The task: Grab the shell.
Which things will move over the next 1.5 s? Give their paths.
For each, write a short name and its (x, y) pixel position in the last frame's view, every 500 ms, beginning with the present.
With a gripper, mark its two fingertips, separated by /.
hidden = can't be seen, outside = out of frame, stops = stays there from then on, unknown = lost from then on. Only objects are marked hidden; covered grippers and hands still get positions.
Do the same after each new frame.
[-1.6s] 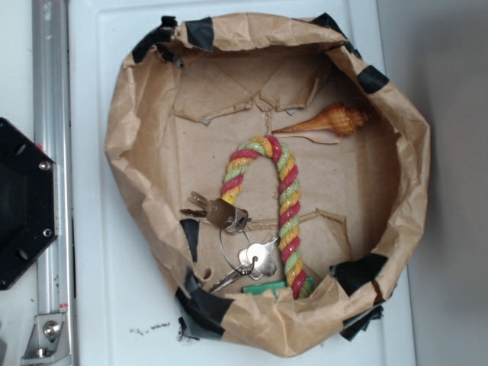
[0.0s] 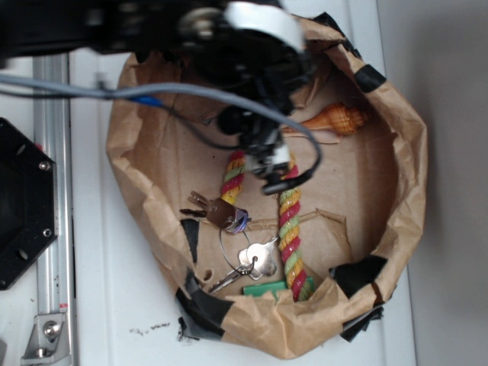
black robot gripper: (231, 124)/(240, 76) (328, 138)/(330, 91) (341, 139)/(340, 99) (335, 145)/(334, 107)

